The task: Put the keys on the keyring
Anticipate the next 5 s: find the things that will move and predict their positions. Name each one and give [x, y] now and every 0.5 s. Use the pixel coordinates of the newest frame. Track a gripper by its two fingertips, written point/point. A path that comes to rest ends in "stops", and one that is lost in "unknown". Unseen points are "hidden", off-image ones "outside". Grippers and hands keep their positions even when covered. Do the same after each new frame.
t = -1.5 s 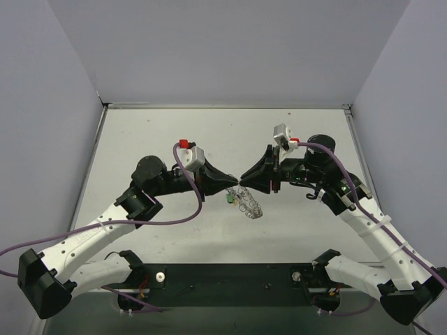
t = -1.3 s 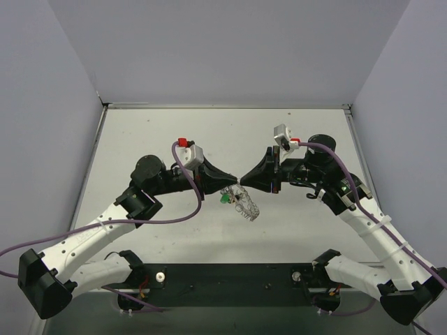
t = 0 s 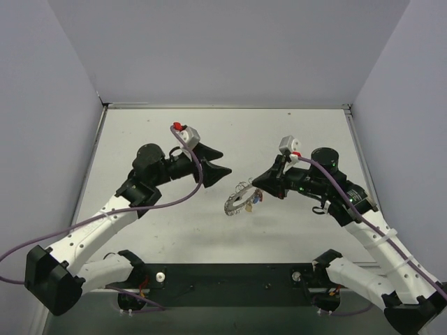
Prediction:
large metal keyring with coloured tags: [240, 198] [257, 194] [274, 190] [275, 190] [273, 190] [270, 187] [270, 185] [270, 186] [270, 189] [270, 192] [262, 198]
key with black tag: [235, 198] [235, 198] [235, 198] [235, 198] [235, 199] [235, 200] [235, 200] [235, 200] [235, 200] [236, 199] [218, 182]
robot's left gripper: [222, 154]/[231, 169] [228, 169]/[240, 173] [234, 187]/[248, 192] [234, 190]/[239, 192] [233, 192]/[235, 193] [225, 187]/[235, 191] [230, 190]/[236, 193] [230, 192]/[236, 195] [227, 195]/[233, 198] [231, 197]/[231, 197] [221, 178]/[221, 178]
robot's right gripper: [253, 181]/[253, 181] [275, 172]/[275, 172] [281, 173]/[281, 173] [283, 174]/[283, 174] [283, 174]/[283, 174] [282, 175]/[282, 175] [281, 175]/[281, 175] [281, 175]/[281, 175] [281, 175]/[281, 175] [281, 175]/[281, 175] [271, 180]/[271, 180]

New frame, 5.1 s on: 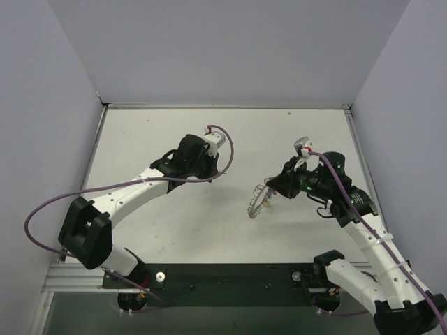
large metal keyring with coloured tags: [260, 200] [234, 212] [219, 218] [219, 216] [219, 218] [219, 221] [218, 226] stops
key with black tag: [213, 177] [208, 177] [209, 182] [214, 190] [213, 195] [211, 201] [213, 204] [216, 206] stops
robot's left gripper: [218, 173]/[218, 173] [206, 171]/[206, 171] [213, 180]/[213, 180] [217, 190]/[217, 190] [215, 194]/[215, 194] [209, 197]/[209, 197] [213, 202]/[213, 202] [216, 205]/[216, 205] stops
robot's right gripper: [267, 182]/[267, 182] [238, 195]/[238, 195] [219, 200]/[219, 200] [218, 201]/[218, 201] [219, 201]/[219, 201] [222, 204]/[222, 204] [221, 210]/[221, 210] stops

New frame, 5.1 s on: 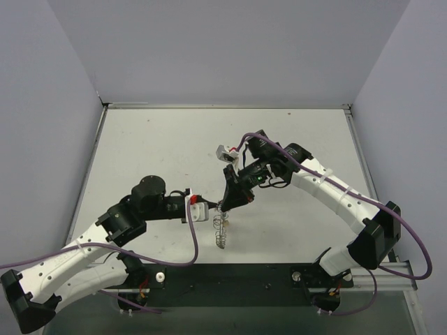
large metal keyring with coloured tags: [221, 225] [220, 224] [221, 225] [219, 225] [217, 227] [217, 234] [218, 238] [221, 238] [219, 222] [218, 204] [218, 190]
key with black tag: [218, 206] [217, 204] [216, 205] [215, 206] [214, 208] [217, 217] [222, 223] [226, 226] hidden hidden hidden
robot's left gripper: [217, 205]/[217, 205] [217, 205]/[217, 205] [216, 205]/[216, 205] [213, 204]/[213, 204] [212, 208]/[212, 208] [213, 213]/[213, 213] [212, 203]/[212, 203] [214, 204]/[214, 204] [213, 181]/[219, 200] [208, 149]/[218, 170] [208, 139]/[209, 156]
robot's right gripper: [221, 210]/[221, 210] [221, 209]/[221, 209] [221, 207]/[221, 207] [220, 205]/[220, 205] [221, 210]/[221, 210] [223, 218]/[223, 218] [230, 225]/[230, 225] [229, 224]/[229, 224] [227, 207]/[227, 207] [223, 188]/[223, 188] [225, 166]/[225, 166]

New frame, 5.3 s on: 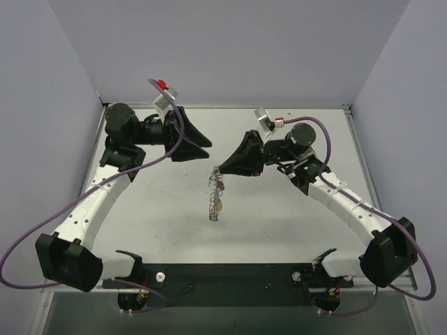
large metal keyring with coloured tags: [215, 194] [226, 179] [222, 181] [218, 182] [215, 184] [221, 183] [223, 185] [221, 186] [217, 185] [217, 183] [220, 182]
robot's left gripper: [211, 144]/[209, 154] [209, 142]/[211, 150] [212, 147]/[214, 155] [217, 154]/[220, 161] [217, 156]/[219, 160] [218, 158]/[220, 163] [217, 154]/[221, 162] [218, 154]/[220, 159] [219, 151]/[221, 155] stops
robot's right gripper: [219, 170]/[219, 170] [220, 168]/[220, 168] [218, 167]/[218, 167] [218, 165]/[218, 165] [219, 163]/[219, 163] [220, 163]/[220, 163] [220, 163]/[220, 163] [220, 162]/[220, 162] stops

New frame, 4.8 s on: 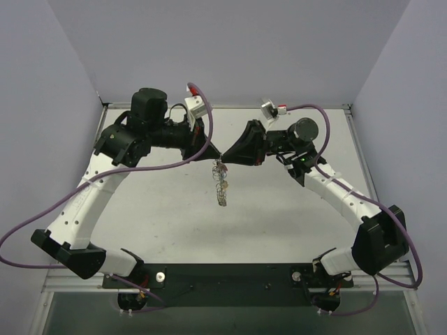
large metal keyring with coloured tags: [221, 182] [219, 181] [215, 178] [216, 181] [219, 182] [218, 181] [219, 182] [217, 177] [219, 182] [217, 176] [214, 158]
robot's left gripper: [220, 155]/[220, 155] [216, 152]/[216, 152] [216, 156]/[216, 156] [216, 156]/[216, 156] [216, 155]/[216, 155] [216, 154]/[219, 158] [218, 156]/[218, 156] [214, 153]/[214, 153] [218, 162]/[218, 162] [216, 157]/[216, 157] [209, 140]/[209, 140]
robot's right gripper: [221, 160]/[221, 160] [224, 159]/[222, 153] [222, 158]/[220, 151] [217, 161]/[217, 159] [217, 160]/[217, 160] [218, 161]/[218, 161] [218, 161]/[218, 161] [225, 159]/[228, 146] [221, 166]/[223, 155] [223, 167]/[232, 151] [214, 170]/[225, 156]

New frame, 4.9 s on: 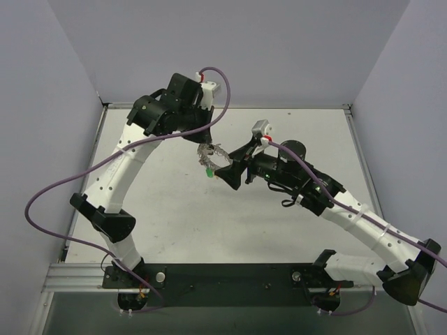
large metal keyring with coloured tags: [215, 158] [209, 158] [204, 157] [207, 155] [204, 151] [211, 148] [210, 147] [209, 147] [209, 150] [208, 158] [210, 163]
key with black tag: [209, 151] [208, 153] [205, 152] hidden [204, 152] [208, 152] [209, 152] [210, 153] hidden [199, 153] [201, 154]
robot's right gripper: [215, 170]/[227, 156] [203, 167]/[211, 159] [207, 152]/[215, 147] [204, 147]/[210, 143] [206, 144]/[209, 143] [207, 144]/[208, 143] [210, 144]/[210, 143] [212, 144]/[212, 144] [214, 147]/[214, 146] [219, 147]/[227, 142] [211, 163]/[224, 146]

